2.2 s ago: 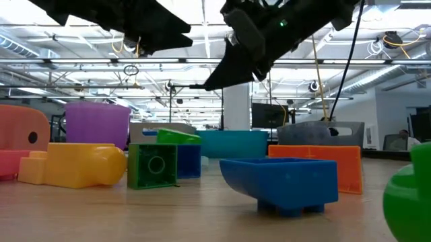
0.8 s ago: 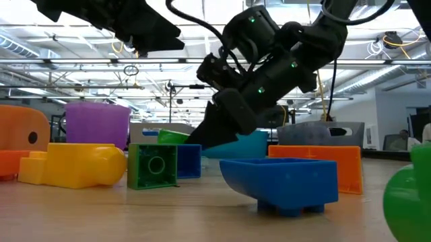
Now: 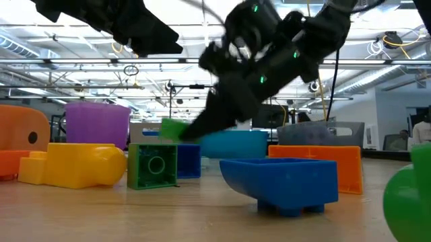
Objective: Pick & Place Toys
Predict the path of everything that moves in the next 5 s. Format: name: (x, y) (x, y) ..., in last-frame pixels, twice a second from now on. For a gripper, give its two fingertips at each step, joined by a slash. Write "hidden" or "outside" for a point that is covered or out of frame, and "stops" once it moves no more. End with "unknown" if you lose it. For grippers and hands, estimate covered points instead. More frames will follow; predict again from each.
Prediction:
light green block: (181, 132) (177, 75) (179, 66) (180, 57) (181, 55) (181, 57) (178, 69) (174, 85) hidden hidden hidden
robot's left gripper: (183, 50)/(178, 38) (182, 43)/(173, 30) (183, 53)/(176, 43) (187, 47)/(181, 38) (185, 51)/(180, 43) (185, 51)/(181, 46) (176, 74)/(176, 75) (171, 92)/(174, 94) (171, 122)/(176, 124) (174, 127)/(180, 130) (170, 108)/(175, 110)
robot's right gripper: (179, 135)/(181, 134) (175, 76)/(177, 80) (175, 42)/(177, 48) (177, 48)/(180, 54) (176, 47)/(179, 52) (177, 48)/(180, 55) (223, 61)/(223, 68) (246, 76)/(246, 85) (245, 72)/(245, 81) (267, 56)/(254, 68) (274, 55)/(259, 66)

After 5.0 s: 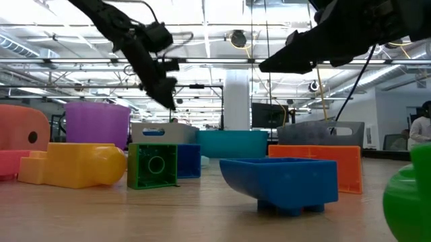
robot's left gripper: (170, 108)/(175, 110) (170, 101)/(174, 100) (128, 106)/(125, 103) (68, 98)/(58, 98) (31, 59)/(16, 48) (27, 49)/(13, 35) (21, 65)/outside (19, 76)/outside (9, 96)/outside (1, 106)/outside (14, 117)/outside
robot's right gripper: (274, 55)/(259, 66) (273, 45)/(258, 59) (260, 37)/(251, 50) (259, 41)/(251, 54) (262, 51)/(254, 64) (252, 75)/(247, 87) (257, 62)/(249, 79) (256, 60)/(248, 78) (257, 60)/(248, 78) (257, 62)/(249, 79) (258, 66)/(250, 82)

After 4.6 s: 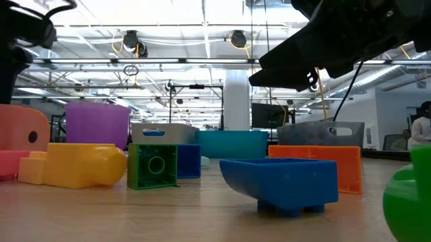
large orange die: (16, 136) (26, 135) (36, 137) (42, 138) (68, 110) (119, 83) (188, 73) (251, 84) (277, 93) (274, 85) (274, 71)
robot's left gripper: outside (22, 115)/outside (37, 124)/(19, 139) (43, 121)/(31, 134) (58, 93)/(51, 103) (111, 59)/(112, 63) (180, 54)/(182, 50) (244, 75)/(247, 68) (263, 87)/(266, 80) (257, 82)/(259, 72) (256, 72)/(258, 60)
robot's right gripper: (257, 62)/(249, 79) (258, 66)/(250, 82) (259, 68)/(250, 84) (258, 68)/(250, 84) (258, 68)/(250, 84) (255, 77)/(250, 81) (264, 29)/(259, 37) (296, 14)/(289, 24) (299, 17)/(289, 20) (298, 36)/(293, 29) (292, 43)/(292, 32)

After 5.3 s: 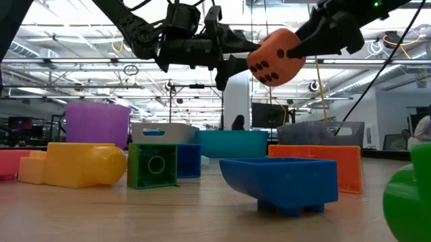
large orange die: (276, 58) (275, 61) (274, 63) (273, 62) (277, 63) (297, 77) (315, 92) (322, 111) (324, 118) (326, 127) (328, 138)
robot's left gripper: (259, 62)/(259, 48) (259, 62)/(258, 49) (259, 62)/(258, 49) (259, 65)/(258, 43) (255, 65)/(254, 43) (242, 53)/(242, 34) (239, 49)/(238, 29) (236, 60)/(237, 41) stops
robot's right gripper: (289, 53)/(288, 42) (282, 58)/(281, 50) (281, 58)/(281, 53) (282, 58)/(282, 53) (284, 48)/(285, 44) (305, 57)/(305, 52) (324, 87)/(324, 80) (328, 105)/(326, 98) (329, 112)/(326, 105) (330, 114)/(326, 104) (322, 109)/(318, 99)

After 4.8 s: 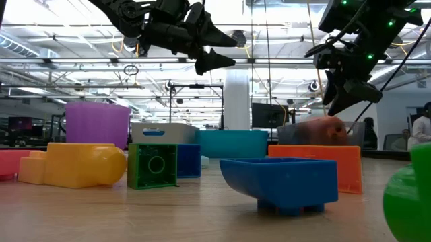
robot's left gripper: (235, 62)/(236, 44) (218, 47)/(218, 32) (188, 38)/(183, 22) (192, 16)/outside (196, 5)/outside (184, 52)/(168, 33) (183, 91)/(178, 86) (175, 103)/(160, 94) (92, 114)/(61, 95) (23, 143)/(29, 122) outside
robot's right gripper: (330, 114)/(325, 104) (303, 88)/(303, 80) (279, 58)/(279, 64) (255, 46)/(253, 54) (243, 45)/(239, 56) (233, 30)/(226, 45) (233, 59)/(227, 70) (230, 86)/(226, 92) (237, 93)/(233, 102) (228, 70)/(225, 84) (226, 54)/(223, 73)

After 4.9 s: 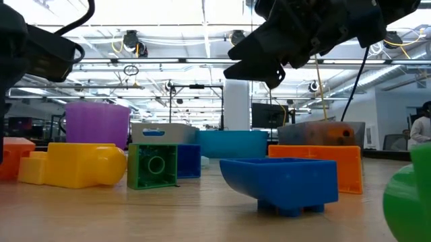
red block: (10, 159) (8, 159) (60, 126) (113, 93) (128, 139) (129, 154) (129, 154) (129, 154) (129, 154) (132, 145) (152, 122)
robot's left gripper: outside outside (0, 173)/outside (108, 100)/(109, 99) (153, 89)/(153, 89) (142, 100)/(144, 99) (139, 130)/(133, 134) (148, 144)/(139, 154) (146, 153)/(140, 159) (138, 154)/(135, 156) (170, 98)/(169, 99)
robot's right gripper: (226, 55)/(223, 72) (226, 55)/(223, 73) (225, 53)/(222, 71) (224, 51)/(221, 69) (223, 49)/(220, 66) (224, 49)/(220, 67) (223, 53)/(219, 67) (226, 64)/(222, 76) stops

